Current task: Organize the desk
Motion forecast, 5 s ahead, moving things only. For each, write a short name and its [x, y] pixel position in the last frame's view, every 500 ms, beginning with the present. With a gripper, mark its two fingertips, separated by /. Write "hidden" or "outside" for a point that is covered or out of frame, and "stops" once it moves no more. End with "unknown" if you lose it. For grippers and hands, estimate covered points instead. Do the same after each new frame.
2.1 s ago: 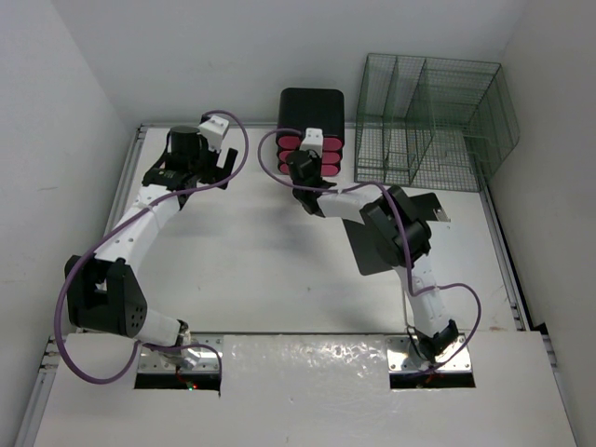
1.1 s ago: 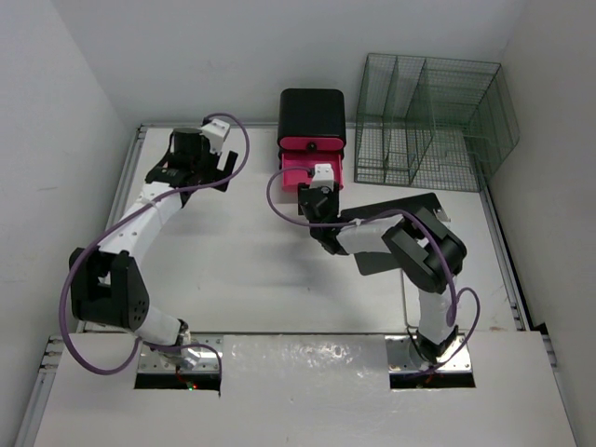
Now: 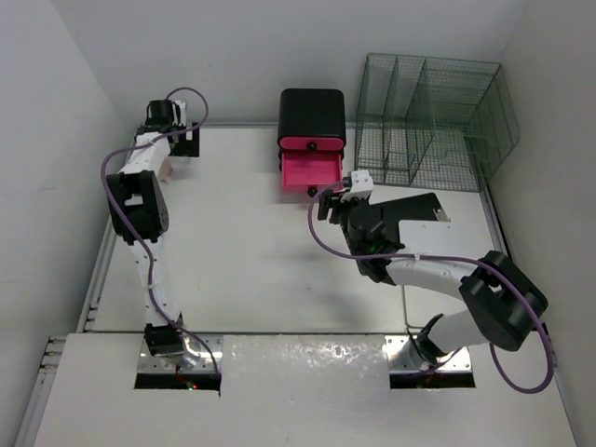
clear bottle with blue cap: [182, 160] [182, 160] [182, 160] hidden hidden hidden hidden hidden hidden [323, 178] [322, 179]
robot's left gripper: [165, 153]/[194, 154] [176, 152]/[195, 153] [184, 153]/[193, 153] [185, 154]/[193, 155] [265, 135]/[272, 143] [313, 172]/[316, 181] [303, 163]/[307, 172] [300, 156]/[310, 181] [293, 141]/[309, 167] [245, 137]/[269, 158] [223, 160]/[249, 177]
robot's right gripper: [321, 193]/[344, 189] [324, 192]/[348, 189] [323, 188]/[347, 185] [324, 187]/[350, 183] [373, 172]/[401, 176] [396, 178]/[425, 185] [394, 179]/[423, 186] [391, 180]/[420, 186] [372, 161]/[378, 161] [357, 160]/[357, 160] [354, 169]/[354, 169]

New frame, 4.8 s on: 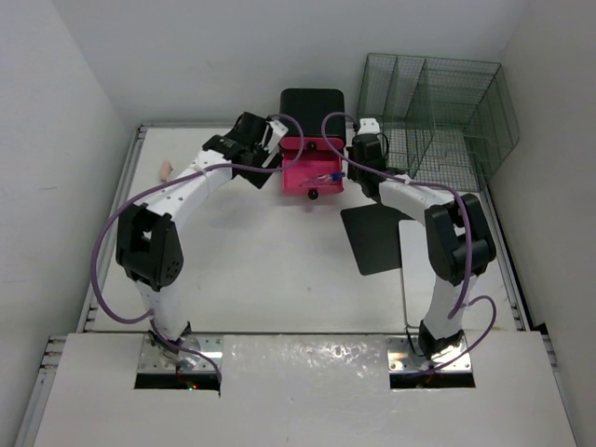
pink middle drawer: [312, 172] [312, 172] [312, 172] [312, 172] [312, 172] [312, 172] [312, 169] [313, 160] [314, 150] stops
robot's left gripper: [234, 160]/[258, 178] [218, 156]/[244, 173] [218, 154]/[244, 170] [215, 150]/[242, 166] [183, 167]/[212, 179] [168, 174]/[198, 182] stops
robot's right gripper: [356, 165]/[356, 165] [350, 169]/[350, 169] [345, 173]/[346, 173] [338, 173]/[338, 173] [330, 171]/[354, 167] [309, 205]/[327, 202] [309, 194]/[317, 193] [311, 176]/[320, 176] [311, 161]/[319, 160] [305, 165]/[326, 165] [309, 165]/[321, 166]

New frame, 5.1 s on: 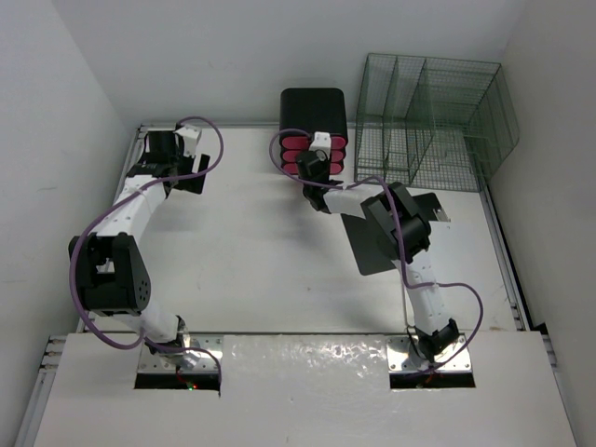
pink bottom drawer: [313, 163] [313, 163] [313, 167] [313, 179] [313, 183] stops
robot's left gripper: [170, 175]/[199, 184] [170, 175]/[200, 184] [169, 175]/[199, 184] [165, 182]/[195, 190] [154, 163]/[184, 170] [158, 170]/[186, 174] [168, 178]/[175, 179] [240, 157]/[247, 162] [308, 170]/[311, 177] [316, 171]/[320, 177] [311, 177]/[315, 187]
robot's right gripper: [310, 166]/[321, 167] [310, 169]/[319, 170] [310, 173]/[317, 173] [311, 193]/[317, 194] [308, 207]/[326, 209] [310, 220]/[329, 220] [313, 214]/[332, 213] [353, 201]/[373, 205] [369, 198]/[390, 204] stops

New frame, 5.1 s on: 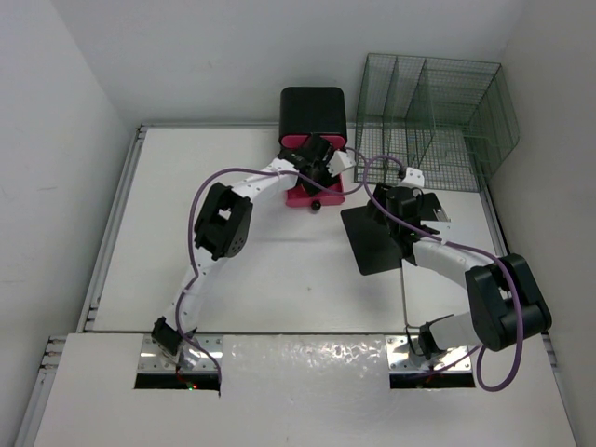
pink bottom drawer: [315, 187] [315, 189] [315, 189] [314, 188] [311, 186] [311, 179] [312, 172] [312, 167] stops
small pale pink stapler: hidden [312, 185] [312, 185] [311, 184] [310, 181] [311, 174] [312, 167] hidden hidden hidden hidden
robot's left gripper: [310, 175]/[316, 189] [308, 171]/[317, 190] [304, 158]/[318, 180] [207, 195]/[232, 208] [202, 188]/[228, 200] [202, 188]/[228, 200] [202, 188]/[228, 200] [201, 187]/[227, 200] [202, 188]/[227, 201] [202, 189]/[227, 201] [205, 194]/[230, 207]
robot's right gripper: [370, 202]/[391, 207] [369, 202]/[389, 207] [355, 199]/[374, 200] [321, 206]/[336, 204] [312, 211]/[325, 209] [308, 205]/[322, 204] [313, 190]/[324, 189] [309, 173]/[319, 174] [310, 168]/[317, 168] [309, 170]/[321, 170] [325, 180]/[345, 178]

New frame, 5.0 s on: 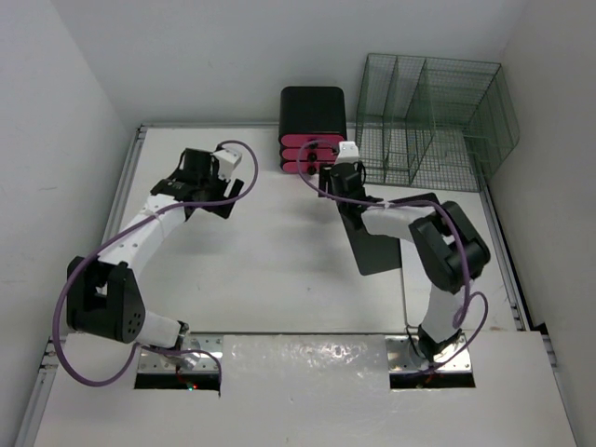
white clipboard: [443, 274] [443, 274] [443, 274] [445, 273] [450, 270] [425, 250] [420, 237] [424, 227] [428, 221] [432, 215] [428, 203]
black clipboard: [398, 233] [398, 233] [398, 233] [399, 233] [404, 232] [388, 234] [381, 235] [380, 236] [382, 236] stops
robot's left gripper: [205, 194]/[230, 207] [212, 198]/[236, 211] [215, 202]/[238, 215] stops
robot's right gripper: [325, 180]/[345, 178] [379, 247]/[404, 239] [400, 272]/[421, 262] [408, 270]/[419, 261] [417, 264]/[417, 264] [389, 235]/[389, 235] [384, 219]/[384, 219] [390, 218]/[391, 217] [398, 201]/[398, 201] [406, 201]/[412, 198] [409, 202]/[410, 202]

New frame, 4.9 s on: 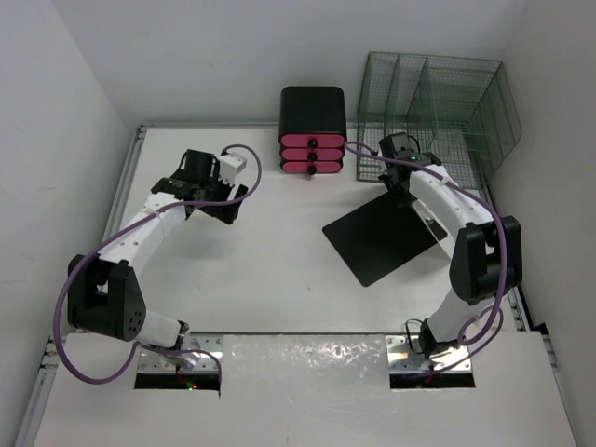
white clipboard: [435, 210] [408, 182] [399, 99] [393, 76] [394, 72] [389, 81] [387, 89] [387, 94] [387, 97] [373, 102] [371, 102]
robot's left gripper: [214, 202]/[237, 216] [214, 202]/[237, 216] [212, 201]/[235, 214] [207, 194]/[231, 208] [204, 193]/[228, 207] [204, 194]/[228, 208] [204, 194]/[228, 208] [204, 194]/[228, 208] [204, 195]/[228, 209] [207, 197]/[231, 211] [211, 199]/[234, 214]
robot's right gripper: [410, 202]/[410, 201] [404, 174]/[405, 174] [403, 100]/[404, 99] [395, 68]/[396, 68] [393, 72]/[394, 72] [387, 87]/[388, 87] [383, 100]/[384, 100] [383, 105]/[384, 105] [377, 120]/[405, 122] [388, 156]/[421, 162] [423, 215]/[451, 228]

